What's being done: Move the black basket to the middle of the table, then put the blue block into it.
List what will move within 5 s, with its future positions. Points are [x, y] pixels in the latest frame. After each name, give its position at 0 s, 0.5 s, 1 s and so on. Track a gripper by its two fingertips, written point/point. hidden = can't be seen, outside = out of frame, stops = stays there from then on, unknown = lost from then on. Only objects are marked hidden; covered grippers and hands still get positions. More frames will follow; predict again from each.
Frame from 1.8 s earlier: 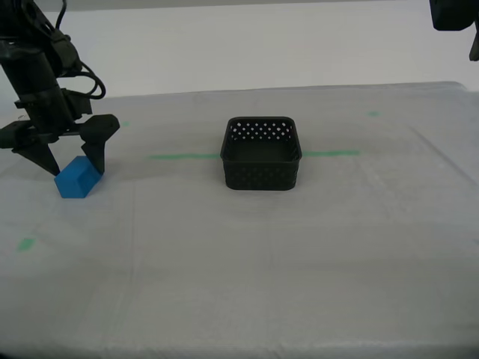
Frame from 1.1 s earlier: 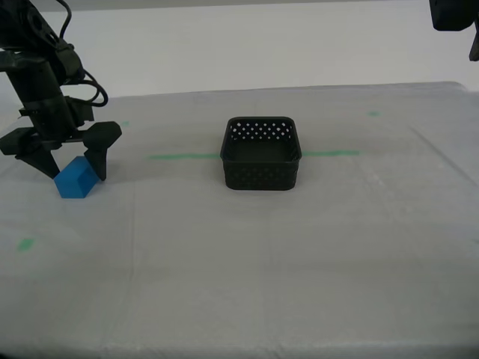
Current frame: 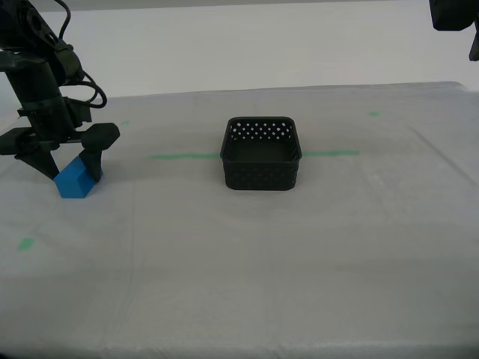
blue block: [78, 177] [78, 177] [75, 177] [73, 177] [71, 173] [70, 151] [82, 127] [98, 113] [119, 98] [151, 86] [184, 81]
left gripper: [59, 181]/[98, 181] [62, 181]/[94, 182] [65, 181]/[89, 182] [63, 181]/[88, 181] [61, 176]/[86, 177] [60, 154]/[86, 155] [72, 130]/[98, 131] [87, 115]/[114, 117] [107, 100]/[135, 102] [138, 89]/[167, 89] [171, 83]/[199, 84]

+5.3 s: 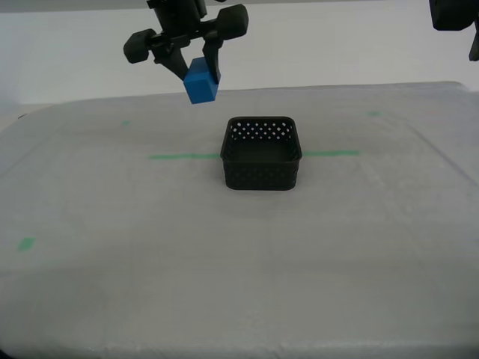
blue block: [202, 80] [224, 90] [242, 102] [246, 110] [249, 130] [257, 149] stops
left gripper: [189, 83]/[217, 83] [210, 92]/[238, 93] [230, 104]/[256, 106] [234, 113]/[259, 116] [231, 122]/[261, 122] [228, 125]/[269, 122] [230, 122]/[275, 119] [232, 106]/[277, 104] [227, 71]/[275, 65] [210, 49]/[258, 42] [187, 44]/[234, 38]

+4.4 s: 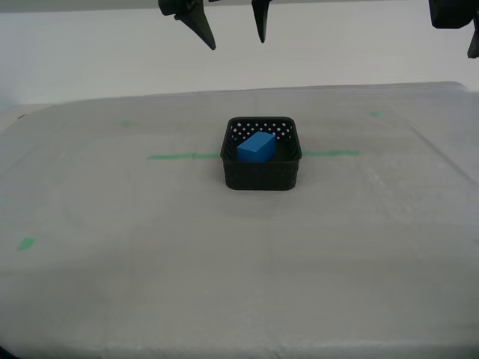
left gripper: [214, 49]/[263, 43] [192, 45]/[239, 38] [169, 41]/[215, 34] [144, 42]/[188, 35] [104, 60]/[150, 51] [78, 92]/[126, 84] [74, 94]/[123, 87] [71, 96]/[120, 91] stops

